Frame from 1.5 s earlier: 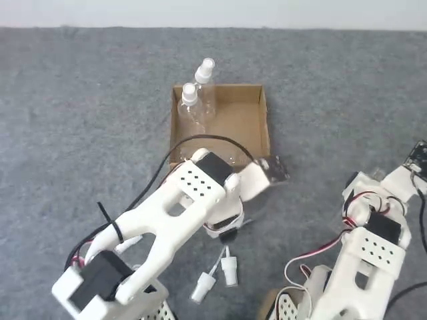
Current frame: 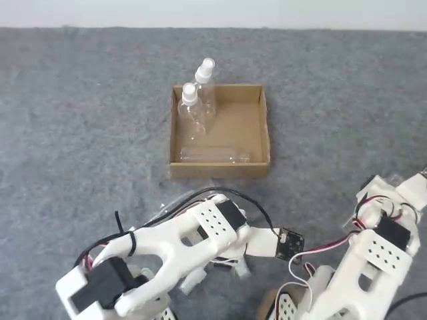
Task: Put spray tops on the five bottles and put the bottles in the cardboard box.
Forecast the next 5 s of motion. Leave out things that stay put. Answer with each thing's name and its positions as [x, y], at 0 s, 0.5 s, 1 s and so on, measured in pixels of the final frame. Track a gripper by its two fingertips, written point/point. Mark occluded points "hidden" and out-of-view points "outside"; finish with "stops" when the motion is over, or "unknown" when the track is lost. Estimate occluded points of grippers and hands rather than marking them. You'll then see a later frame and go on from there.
white spray top with tube: [234, 253] [240, 248] [245, 245] [249, 246] [253, 245] [257, 238] [260, 231] [264, 225] [267, 219] [270, 215] [270, 211]
left gripper: [225, 244]/[223, 265] [232, 235]/[234, 251] [240, 233]/[242, 252] [253, 241]/[247, 268] [260, 240]/[255, 261] [267, 238]/[263, 253] [271, 231]/[271, 243] [275, 223]/[279, 234] [278, 215]/[285, 225] [279, 210]/[287, 219] [279, 205]/[287, 215]

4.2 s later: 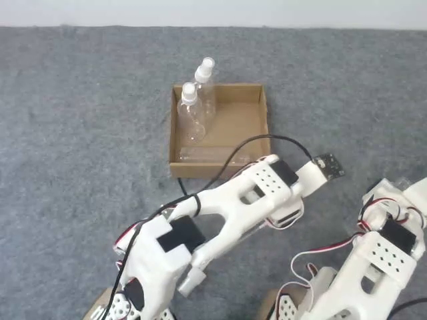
white spray top with tube: [268, 217] [271, 214] [269, 209] [245, 193] [222, 176] [199, 162] [180, 155] [146, 145] [127, 136] [94, 134] [87, 143]
clear plastic bottle: [377, 205] [377, 205] [377, 205] [370, 187] [363, 168] [351, 152] [322, 146] [300, 149] [268, 159] [245, 170] [221, 180]
left gripper: [278, 211]/[286, 221] [280, 209]/[288, 218] [279, 203]/[287, 213] [250, 180]/[263, 188] [222, 157]/[239, 163] [194, 137]/[216, 141] [167, 130]/[193, 132] [128, 124]/[156, 122] [103, 119]/[133, 114] [64, 122]/[93, 112] [53, 135]/[79, 123]
right gripper: [380, 179]/[400, 201] [380, 179]/[400, 201] [380, 179]/[400, 201] [367, 162]/[391, 180] [354, 144]/[382, 160] [337, 131]/[369, 143] [305, 131]/[339, 135] [278, 137]/[315, 133] [247, 153]/[282, 141] [220, 170]/[255, 151] [200, 183]/[226, 159]

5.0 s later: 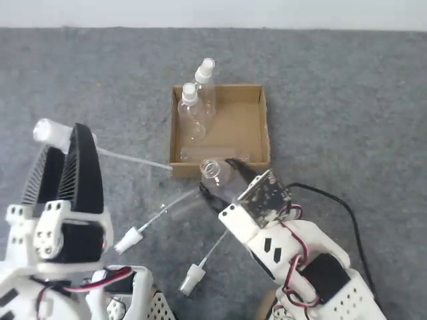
white spray top with tube: [87, 143] [92, 143] [121, 143] [145, 153] [170, 163] [183, 169] [192, 173] [202, 178] [205, 180] [206, 178] [215, 158]
clear plastic bottle: [221, 180] [207, 185] [204, 187] [204, 188] [205, 189] [207, 190] [210, 191] [212, 193] [213, 194] [213, 192] [221, 173]
left gripper: [53, 135]/[79, 123] [61, 135]/[85, 122] [93, 129]/[117, 122] [121, 138]/[146, 133] [150, 146]/[175, 144] [163, 152]/[193, 156] [173, 156]/[208, 168] [183, 161]/[223, 180] [170, 169]/[214, 191] [140, 165]/[170, 178] [114, 158]/[125, 160]
right gripper: [200, 183]/[226, 159] [181, 191]/[205, 162] [177, 193]/[200, 165] [177, 194]/[200, 165] [177, 195]/[201, 165] [181, 193]/[205, 166] [185, 191]/[209, 166] [189, 190]/[214, 166] [190, 190]/[216, 166] [190, 188]/[216, 165] [198, 168]/[226, 146]

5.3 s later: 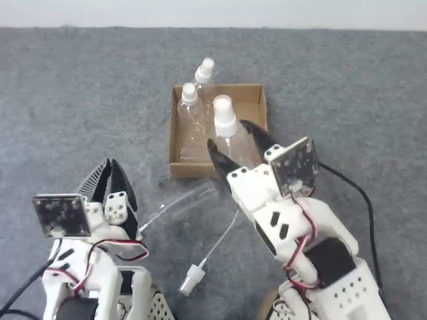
white spray top with tube: [228, 130] [232, 111] [235, 92] [237, 81] [238, 76] [240, 71] [241, 70] [242, 73] [246, 76] [257, 80] [247, 86]
clear plastic bottle: [234, 147] [236, 129] [238, 111] [240, 100] [241, 96] [242, 92] [242, 90] [242, 93] [245, 95] [251, 97] [245, 102]
left gripper: [108, 159]/[113, 159] [97, 161]/[102, 160] [86, 163]/[91, 161] stops
right gripper: [209, 139]/[241, 121] [214, 119]/[245, 104] [219, 99]/[249, 88] [222, 88]/[251, 78] [223, 82]/[252, 73] [224, 77]/[254, 69] [226, 75]/[255, 67] [228, 76]/[256, 70] [234, 78]/[260, 74] [240, 82]/[270, 78] [232, 82]/[269, 77]

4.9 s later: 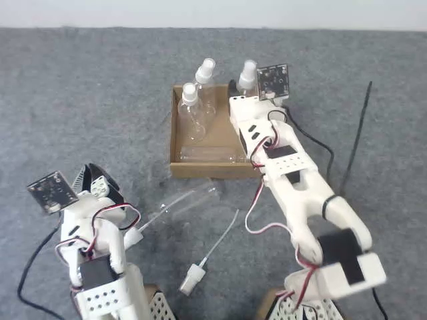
left gripper: [85, 165]/[89, 163] [85, 165]/[89, 163] [85, 165]/[89, 163] [66, 168]/[71, 166] [59, 167]/[64, 165] stops
right gripper: [232, 80]/[268, 75] [232, 89]/[271, 84] [234, 114]/[274, 107] [219, 133]/[258, 123] [212, 151]/[241, 134] [209, 163]/[228, 139] [207, 165]/[223, 141] [206, 166]/[221, 142] [206, 164]/[219, 140] [206, 164]/[217, 141] [204, 163]/[212, 139]

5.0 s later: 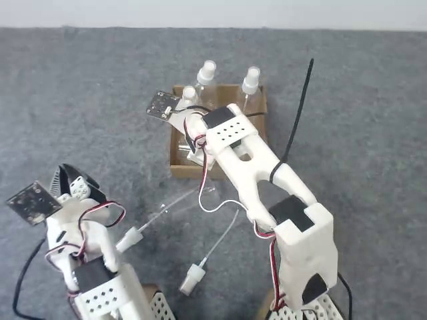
clear plastic bottle: [213, 151] [213, 149] [212, 149] [210, 152] [211, 149] [210, 148] [210, 149] [210, 150] [207, 144] [207, 135] [218, 142]
right gripper: [204, 163]/[212, 139] [204, 161]/[212, 137] [202, 159]/[210, 137] [202, 155]/[209, 134] [202, 156]/[209, 134] [203, 160]/[209, 135] [204, 161]/[209, 136] [204, 162]/[210, 138] [201, 155]/[209, 131] [202, 148]/[210, 122] [214, 159]/[226, 128]

